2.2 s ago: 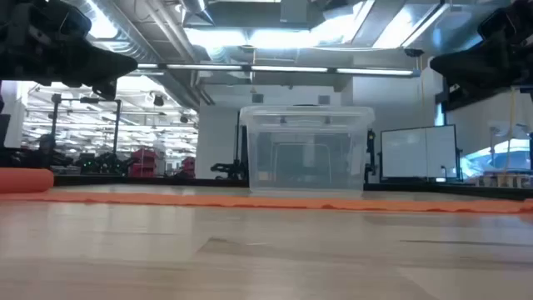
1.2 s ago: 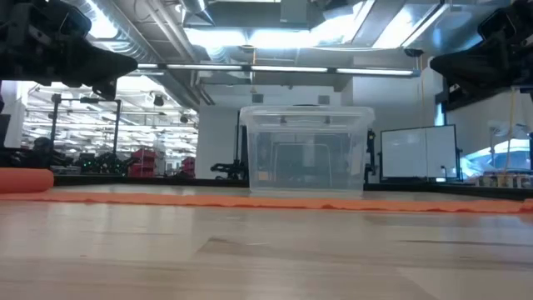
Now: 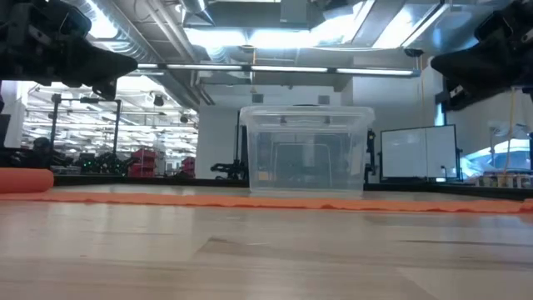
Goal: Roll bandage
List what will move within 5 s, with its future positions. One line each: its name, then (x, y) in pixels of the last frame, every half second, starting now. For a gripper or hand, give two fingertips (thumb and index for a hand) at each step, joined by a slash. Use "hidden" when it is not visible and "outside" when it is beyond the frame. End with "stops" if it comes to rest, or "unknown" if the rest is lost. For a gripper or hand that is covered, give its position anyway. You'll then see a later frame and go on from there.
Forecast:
orange bandage: (250, 200) (250, 200) (250, 200) (250, 200) (250, 200) (260, 199) (267, 198) (265, 198) (265, 198) (266, 198) (269, 198)
robot's left gripper: (135, 69)/(134, 68) (135, 69)/(134, 68) (136, 40)/(135, 38) (128, 10)/(128, 9) (113, 66)/(113, 66) (107, 90)/(107, 89) (103, 99)/(103, 98) (92, 137)/(92, 134) (91, 166)/(96, 152) (92, 188)/(100, 177) (102, 196)/(111, 187)
robot's right gripper: (433, 64)/(431, 66) (429, 50)/(427, 52) (398, 40)/(398, 42) (273, 46)/(273, 47) (189, 161)/(190, 160) (255, 207)/(255, 207) (234, 146)/(235, 146) (148, 128)/(164, 135) (161, 159)/(177, 160) (169, 171)/(183, 168) (168, 170)/(181, 168)

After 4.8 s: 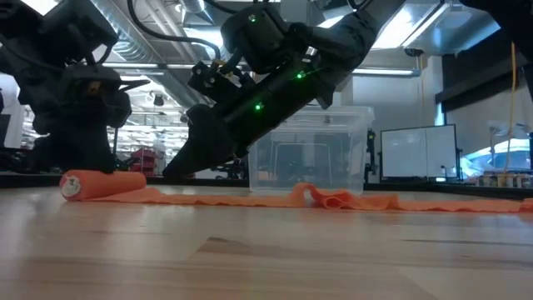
orange bandage: (268, 198) (271, 198) (270, 186) (264, 154) (269, 130) (321, 133) (246, 108) (229, 150) (250, 125) (264, 134) (275, 137)
robot's left gripper: (103, 189)/(111, 179) (110, 199)/(118, 189) (117, 199)/(120, 195) (137, 114)/(136, 112) outside outside outside outside outside outside outside
robot's right gripper: (168, 170)/(182, 168) (167, 171)/(181, 169) (169, 180)/(183, 177) (246, 83)/(247, 88) outside outside outside outside outside outside outside

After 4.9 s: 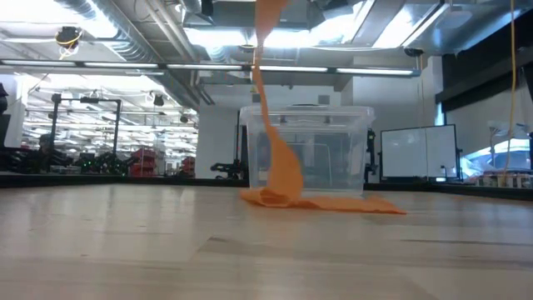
orange bandage: (275, 142) (277, 121) (260, 117) (262, 116) (264, 115) (270, 114) (281, 113) (283, 112) stops

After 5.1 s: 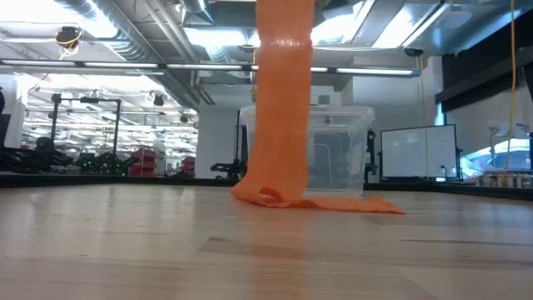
orange bandage: (285, 113) (280, 104) (278, 105) (272, 105) (266, 105) (264, 105) (269, 105) (251, 106) (228, 107) (222, 107) (265, 93)
robot's right gripper: outside outside outside outside outside outside outside (370, 29)/(362, 39) outside/(388, 3) outside outside/(286, 1)

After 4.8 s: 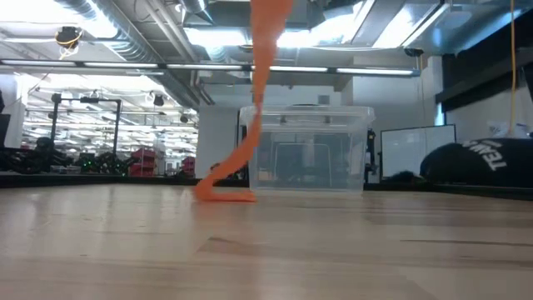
orange bandage: (257, 104) (277, 77) (286, 73) hidden hidden hidden (316, 2) hidden hidden hidden (275, 11)
clear plastic bag: hidden hidden hidden hidden hidden hidden (530, 173) hidden hidden (522, 177) (508, 170)
human hand: outside outside outside outside outside (531, 153)/(529, 162) (531, 151)/(527, 158) (531, 134)/(531, 146) (524, 145)/(522, 155) (514, 159)/(509, 167) (493, 151)/(490, 166)
robot's right gripper: outside (267, 3)/(277, 18) outside outside outside outside outside outside outside (271, 9)/(276, 15) (267, 27)/(272, 44)

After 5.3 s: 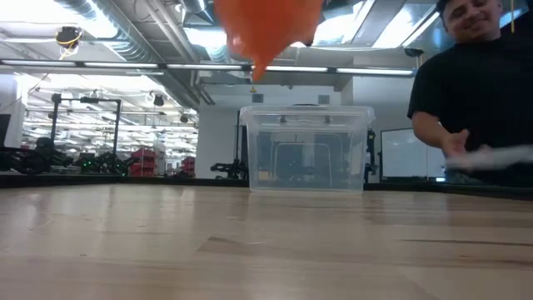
orange bandage: (268, 18) (231, 93) (263, 108) (262, 110) (266, 109) (269, 108) (274, 108) (300, 107) (331, 105) (326, 80) (268, 20)
clear plastic bag: (493, 157) (423, 189) stops
human hand: (466, 132)/(467, 158) outside outside (525, 190)/(515, 198) outside outside outside outside outside outside outside
robot's right gripper: (271, 17)/(274, 48) (288, 18)/(293, 48) outside outside outside outside/(273, 1) outside/(271, 0) outside outside outside outside

